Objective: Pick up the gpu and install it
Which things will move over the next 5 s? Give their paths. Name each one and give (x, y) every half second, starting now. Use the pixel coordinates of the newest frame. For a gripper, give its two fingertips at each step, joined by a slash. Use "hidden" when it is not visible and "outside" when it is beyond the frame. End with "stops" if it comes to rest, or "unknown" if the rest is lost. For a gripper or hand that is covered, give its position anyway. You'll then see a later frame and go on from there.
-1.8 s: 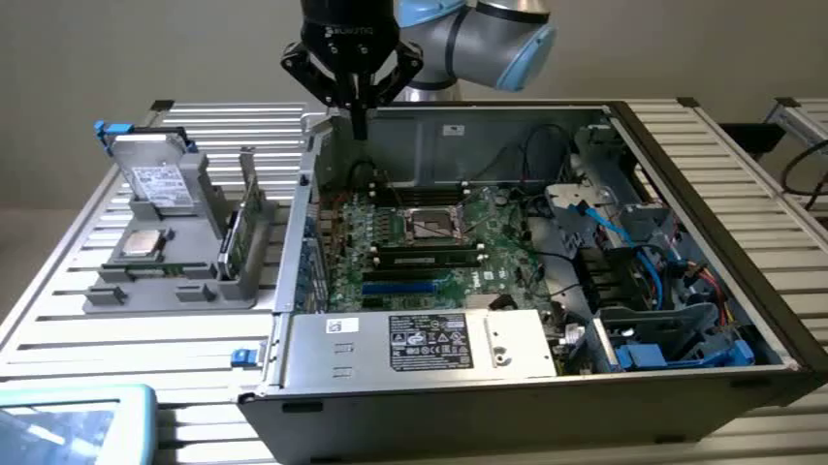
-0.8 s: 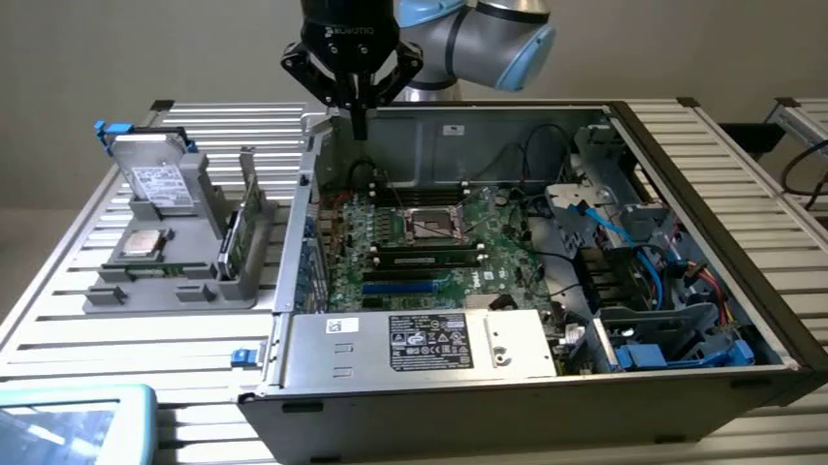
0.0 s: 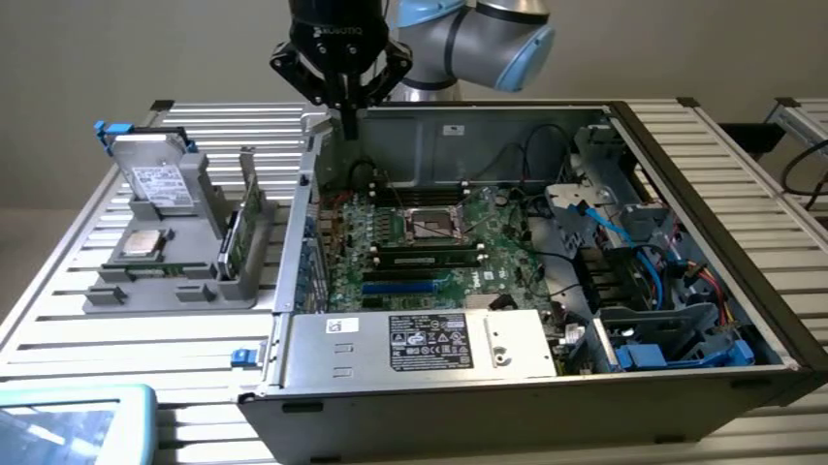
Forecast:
gripper: (352, 134)/(351, 134) (330, 134)/(330, 134) (308, 135)/(308, 135) (286, 135)/(286, 135) (264, 136)/(263, 136) (242, 138)/(241, 138) (225, 139)/(224, 139) (205, 139)/(204, 139) (199, 140)/(198, 140) (199, 140)/(198, 140) (208, 141)/(188, 140)

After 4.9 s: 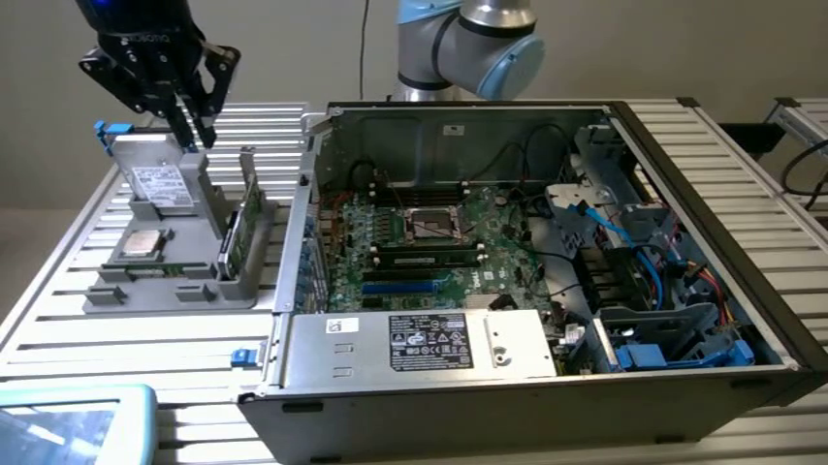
gripper: (206, 141)/(190, 140) (211, 141)/(185, 140) (208, 143)/(182, 142) (210, 149)/(184, 148) (213, 156)/(187, 155) (215, 162)/(190, 161) (221, 168)/(189, 167) (224, 174)/(192, 173) stops

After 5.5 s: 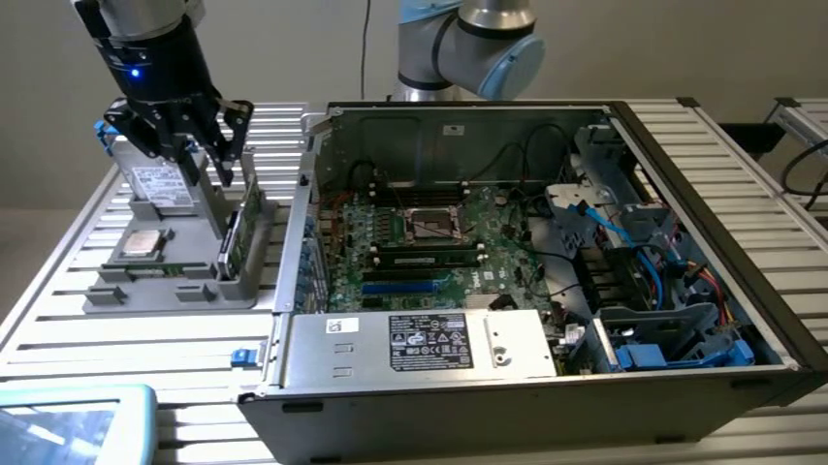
gripper: (226, 179)/(195, 178) (226, 179)/(195, 178) (227, 183)/(196, 182) (229, 189)/(198, 188) (231, 194)/(201, 193) (234, 199)/(204, 199) (235, 203)/(206, 203) (237, 206)/(207, 205) (238, 209)/(209, 208) (240, 214)/(212, 213) (243, 219)/(215, 218)

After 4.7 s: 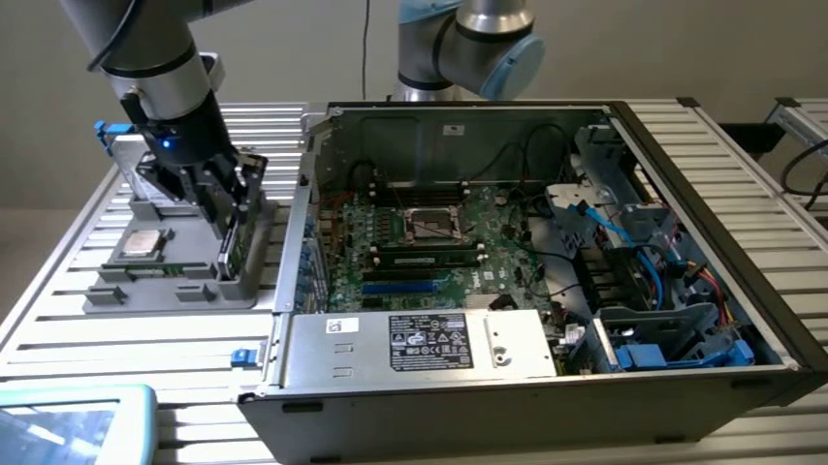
gripper: (241, 216)/(213, 215) (243, 221)/(215, 220) (248, 226)/(214, 223) stops

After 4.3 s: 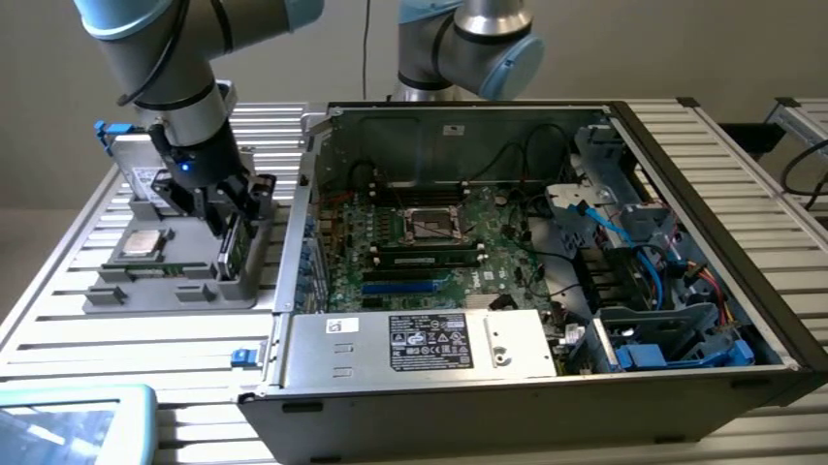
green graphics card: (241, 226) (241, 226) (241, 226) (241, 226) (241, 226) (240, 226) (238, 227) (238, 227) (235, 222) (230, 213) (225, 201)
gripper: (251, 230)/(219, 228) (251, 230)/(218, 229) (252, 231)/(219, 230) (252, 231)/(219, 230) (252, 230)/(219, 229) (250, 230)/(220, 229) (243, 231)/(227, 230) (241, 231)/(228, 230) (239, 226)/(226, 225) (235, 214)/(221, 213) (230, 201)/(216, 200)

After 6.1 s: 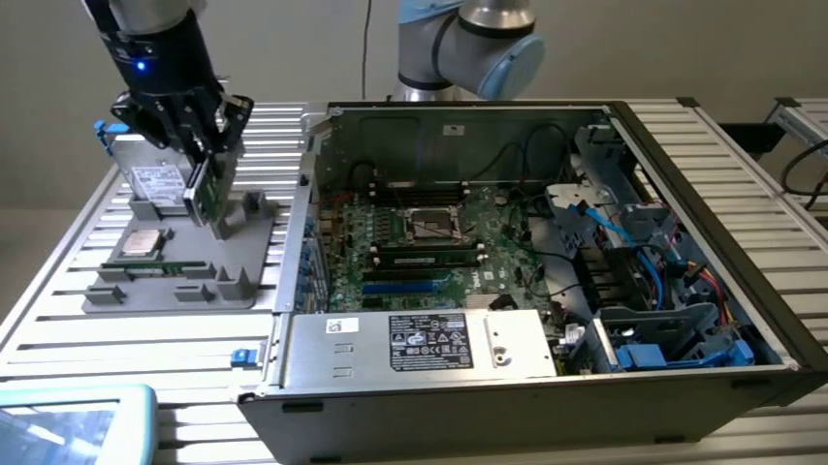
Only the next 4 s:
green graphics card: (213, 173) (209, 158) (211, 142) (219, 126) (233, 108) (252, 103) (273, 100) (295, 98) (316, 96)
gripper: (217, 169)/(202, 169) (212, 153)/(196, 153) (214, 136)/(198, 135) (224, 118)/(207, 117) (239, 98)/(221, 97) (258, 83)/(240, 82) (281, 81)/(263, 80) (304, 81)/(286, 80) (327, 81)/(309, 80)

